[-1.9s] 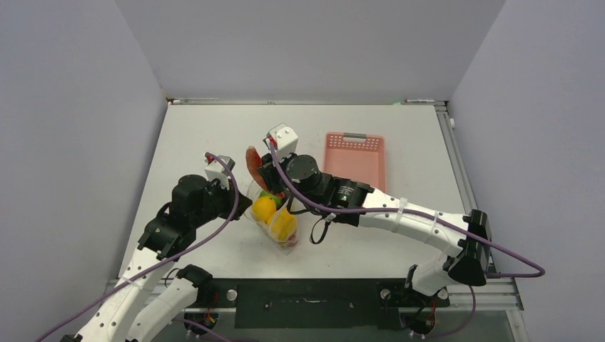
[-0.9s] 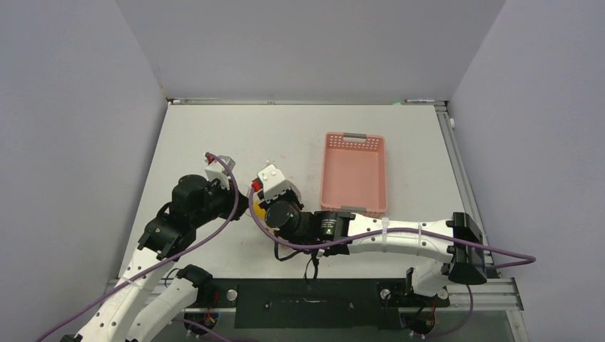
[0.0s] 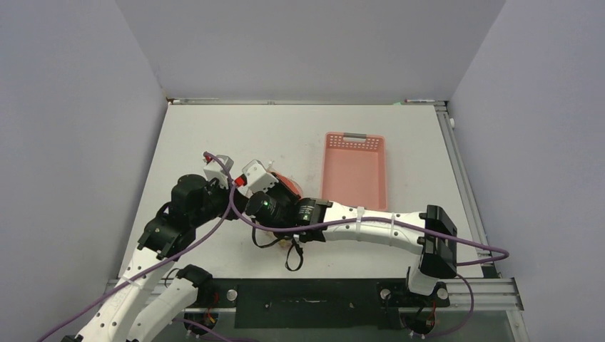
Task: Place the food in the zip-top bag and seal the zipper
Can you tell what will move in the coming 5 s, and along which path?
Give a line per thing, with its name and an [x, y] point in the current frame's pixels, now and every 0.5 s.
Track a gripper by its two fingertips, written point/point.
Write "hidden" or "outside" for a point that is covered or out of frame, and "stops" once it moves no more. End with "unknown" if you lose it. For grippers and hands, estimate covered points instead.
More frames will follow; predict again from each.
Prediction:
red watermelon slice: [285, 189] [286, 196] [288, 197] [289, 196] [290, 195] [290, 194] [288, 192] [290, 193] [296, 211] [294, 222] [296, 227]
yellow lemon: hidden [264, 211] [264, 210] [264, 208] [264, 208] [264, 208] [265, 208] [265, 202] [271, 204] [277, 209] [278, 211]
yellow bell pepper: [281, 225] [282, 227] [284, 226] [286, 224] [286, 222] [286, 222] [286, 222] [283, 223] [271, 231] [268, 235] [268, 236]
green vegetable: hidden hidden hidden hidden [271, 197] [271, 197] [272, 197] [274, 194] [286, 199] [293, 207] [294, 208]
robot's left gripper: [250, 200]/[251, 200] [250, 200]/[251, 200] [251, 200]/[252, 201] [251, 200]/[252, 201] [251, 200]/[252, 201] [251, 201]/[252, 201] [253, 201]/[255, 202] [253, 192]/[255, 192] [259, 184]/[260, 185] [270, 186]/[271, 187] [274, 192]/[275, 192]
robot's right gripper: [279, 187]/[283, 183] [283, 190]/[287, 186] [283, 193]/[289, 189] [274, 195]/[291, 182] [273, 175]/[296, 163] [284, 182]/[305, 170] [296, 184]/[301, 181] [300, 189]/[303, 188] [295, 212]/[298, 211] [287, 227]/[290, 227] [295, 218]/[305, 216]

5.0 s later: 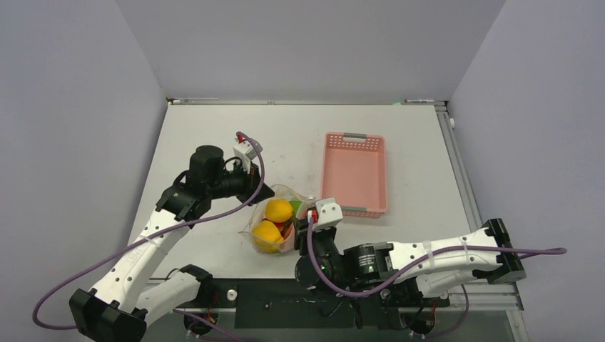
clear zip-top bag: [277, 220] [278, 222] [279, 224] [279, 226] [279, 228] [279, 228] [280, 228] [289, 229] [293, 245] [292, 259] [288, 271]
red watermelon slice: [296, 227] [297, 228] [298, 229] [298, 231] [299, 232] [298, 232] [298, 233] [301, 238] [292, 248] [291, 260] [295, 274]
yellow lemon: [278, 211] [279, 212] [280, 213] [280, 214] [281, 214] [281, 214] [282, 215] [289, 217] [292, 228] [290, 241] [285, 256]
yellow bell pepper: [268, 236] [267, 237] [267, 237] [267, 238] [268, 238] [268, 238] [268, 237] [269, 235] [269, 240] [269, 254] [267, 276]
green vegetable: [294, 208] [295, 209] [297, 211] [298, 212] [299, 213] [299, 214] [300, 214] [306, 218] [311, 238] [312, 251] [308, 258]
dark purple eggplant: hidden hidden hidden hidden hidden hidden hidden [304, 247] [303, 261] [307, 271] [315, 277]
robot's left gripper: [274, 192]/[275, 192] [276, 195]/[277, 195] [283, 205]/[284, 205] [283, 206]/[284, 207] [283, 206]/[284, 207] [283, 207]/[284, 208] [283, 207]/[284, 208] [270, 201]/[277, 211] [274, 201]/[281, 218] [287, 204]/[290, 226] [301, 211]/[300, 236]
robot's right gripper: [296, 218]/[306, 215] [309, 198]/[328, 188] [317, 192]/[332, 175] [323, 220]/[328, 200] [323, 218]/[325, 197] [321, 213]/[321, 201] [320, 210]/[320, 205] [320, 211]/[320, 206] [310, 229]/[310, 223] [309, 238]/[308, 233] [303, 247]/[303, 241]

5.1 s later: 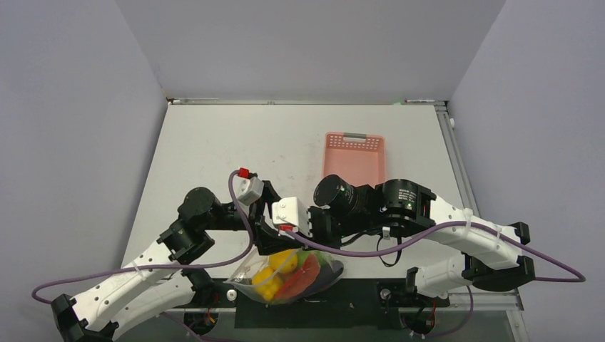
clear zip-top bag: [286, 274] [288, 269] [290, 264] [290, 260] [286, 263] [282, 266] [281, 267] [280, 267] [281, 268] [286, 269] [292, 269]
red watermelon slice: [297, 278] [296, 272] [296, 267] [295, 263] [291, 266] [287, 269] [285, 271] [284, 271] [283, 272] [285, 272] [288, 272]
yellow lemon: [284, 260] [284, 254] [285, 249] [285, 246] [281, 251] [276, 256] [275, 258] [275, 258] [274, 259] [277, 259] [281, 258]
yellow bell pepper: [267, 282] [268, 278] [269, 273] [269, 270] [263, 271] [257, 273] [255, 274] [253, 273] [252, 274] [257, 274] [263, 273]
green vegetable: [307, 260] [311, 256] [315, 253] [317, 251] [313, 253] [309, 255] [309, 257] [309, 259] [308, 260] [311, 263] [315, 265]
dark purple eggplant: [318, 279] [318, 273] [318, 267] [318, 263] [315, 268] [311, 274] [310, 276] [310, 275] [310, 276] [315, 279] [319, 280]
robot's left gripper: [304, 218]/[302, 243] [301, 227]/[301, 251] [296, 226]/[298, 250] [296, 232]/[297, 245] [295, 237]/[295, 239] [291, 244]/[291, 245] [292, 246]/[292, 247] [291, 247]/[291, 248] [290, 246]/[290, 248] [289, 244]/[289, 252] [291, 235]/[290, 253]
robot's right gripper: [304, 246]/[303, 241] [303, 243]/[303, 237] [300, 238]/[301, 232] [298, 234]/[299, 228] [297, 234]/[299, 227] [309, 248]/[313, 218] [300, 251]/[302, 225] [294, 249]/[295, 237] [293, 245]/[293, 242] stops

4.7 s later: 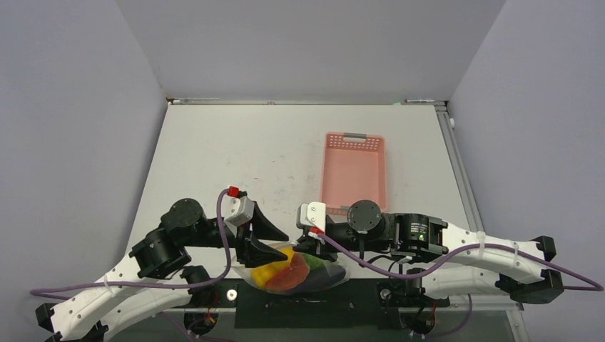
clear zip-top bag: [291, 268] [292, 269] [293, 270] [295, 268] [305, 264] [317, 256] [327, 245] [330, 230] [336, 216] [337, 212] [338, 208]
red watermelon slice: [288, 272] [287, 272] [286, 272] [288, 271] [296, 267] [309, 259] [323, 247] [335, 233] [344, 218] [347, 212] [348, 209]
yellow lemon: [282, 258] [281, 259] [280, 259] [281, 257] [289, 253] [302, 245] [314, 234] [322, 223] [329, 210] [332, 205] [333, 202]
yellow bell pepper: [263, 274] [262, 272] [262, 271] [263, 269] [272, 264] [285, 258] [296, 252] [305, 243] [313, 231] [316, 227] [317, 223]
green vegetable: [315, 265] [315, 265] [315, 265] [316, 264] [324, 259] [336, 249] [347, 235] [352, 218] [352, 202] [352, 198] [353, 195]
dark purple eggplant: [319, 280] [319, 280] [319, 280] [321, 280] [329, 277] [341, 271] [353, 257] [354, 240] [360, 227] [361, 222] [362, 220]
robot's left gripper: [289, 239]/[288, 255] [294, 233]/[293, 251] [295, 238]/[295, 245] [294, 241]/[294, 244] [294, 238]/[294, 241] [294, 236]/[295, 239] [292, 235]/[292, 238] [286, 236]/[286, 239] [282, 237]/[283, 240] [280, 237]/[281, 240] [278, 236]/[280, 245]
robot's right gripper: [293, 248]/[293, 244] [292, 250]/[293, 247] [292, 249]/[292, 246] [292, 248]/[293, 245] [299, 242]/[300, 239] [315, 231]/[316, 227] [329, 211]/[330, 208] [339, 191]/[341, 188] [352, 173]/[355, 171] [356, 168]/[359, 166] [358, 166]/[362, 164]

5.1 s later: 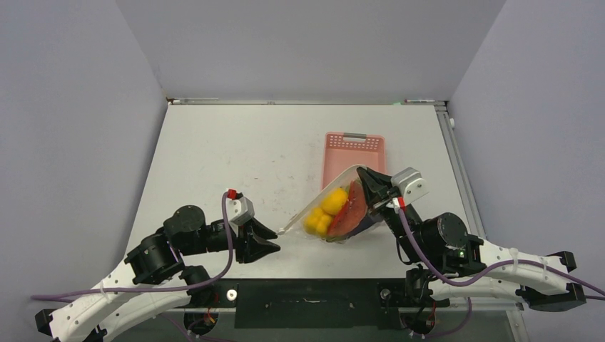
clear zip-top bag: [338, 208] [342, 208] [344, 209] [330, 224] [320, 240] [314, 260] [309, 258] [311, 258] [298, 251] [286, 243] [278, 230]
red watermelon slice: [348, 209] [339, 204] [330, 203] [316, 221] [306, 239] [295, 261] [294, 259] [302, 260] [301, 256] [299, 249] [289, 231]
yellow lemon: [334, 201] [332, 194] [328, 190] [316, 206] [304, 224] [293, 243] [290, 243] [299, 245] [294, 242] [286, 237] [274, 224]
yellow bell pepper: [318, 222] [317, 204] [314, 193] [298, 213] [286, 231] [275, 258] [273, 255] [279, 254] [272, 254] [262, 252] [251, 244]
green vegetable: [354, 195] [357, 202] [358, 209] [349, 223] [337, 235] [327, 252] [323, 249] [332, 252] [320, 242] [307, 230] [290, 217]
dark purple eggplant: [362, 220] [358, 228] [355, 234] [344, 247] [339, 258] [331, 277] [330, 272] [336, 272] [323, 263] [310, 254] [301, 241]
robot's left gripper: [278, 236]/[280, 246] [268, 217]/[279, 239] [268, 210]/[280, 235] [271, 205]/[283, 235] [268, 199]/[279, 236] [278, 208]/[285, 246] [288, 222]/[290, 257] [294, 241]/[294, 244] [293, 236]/[293, 238] [288, 231]/[288, 232] [277, 212]/[278, 213]
robot's right gripper: [359, 166]/[362, 164] [359, 166]/[362, 164] [352, 173]/[355, 171] [336, 188]/[338, 185] [319, 210]/[321, 207] [306, 227]/[307, 224] [303, 231]/[303, 227] [303, 231]/[304, 227] [309, 223]/[310, 219] [324, 202]/[329, 193] [349, 189]/[358, 180]

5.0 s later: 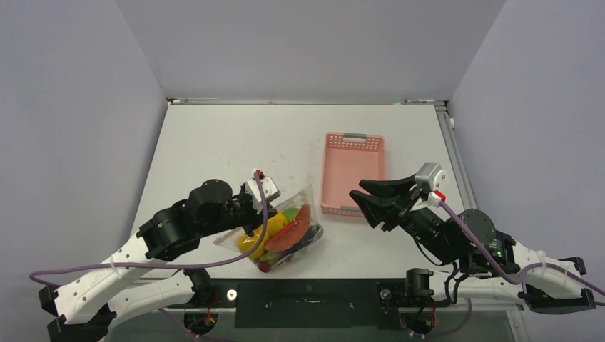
clear zip-top bag: [278, 230] [262, 202] [243, 175] [247, 162] [253, 154] [279, 163] [280, 175] [278, 185] stops
red watermelon slice: [289, 231] [272, 200] [252, 171] [251, 154] [258, 150] [291, 165] [296, 176] [298, 185] stops
yellow lemon: [274, 224] [259, 204] [237, 183] hidden hidden [286, 177] [285, 183] [284, 189] stops
yellow bell pepper: [251, 244] [240, 223] [231, 197] [235, 181] [245, 171] [274, 179] [273, 192] [268, 202] stops
green vegetable: [290, 216] hidden hidden [251, 178] [255, 166] [274, 154] [279, 159] [283, 165] stops
dark purple eggplant: [301, 241] [281, 205] [257, 182] [260, 162] hidden hidden hidden hidden hidden hidden hidden
robot's left gripper: [276, 209]/[277, 211] [260, 184]/[262, 186] [235, 154]/[236, 155] [232, 135]/[233, 136] [250, 130]/[251, 131] [292, 156]/[293, 157] [293, 179]/[294, 180] [288, 189]/[294, 194] [272, 183]/[296, 198] [259, 185]/[285, 200] [250, 189]/[277, 203]
robot's right gripper: [349, 190]/[358, 180] [352, 191]/[362, 181] [345, 194]/[357, 183] [338, 199]/[350, 187] [343, 200]/[356, 188] [343, 203]/[356, 190] [346, 205]/[360, 191] [345, 207]/[364, 190] [344, 208]/[370, 190] [340, 207]/[368, 190] [334, 188]/[364, 175]

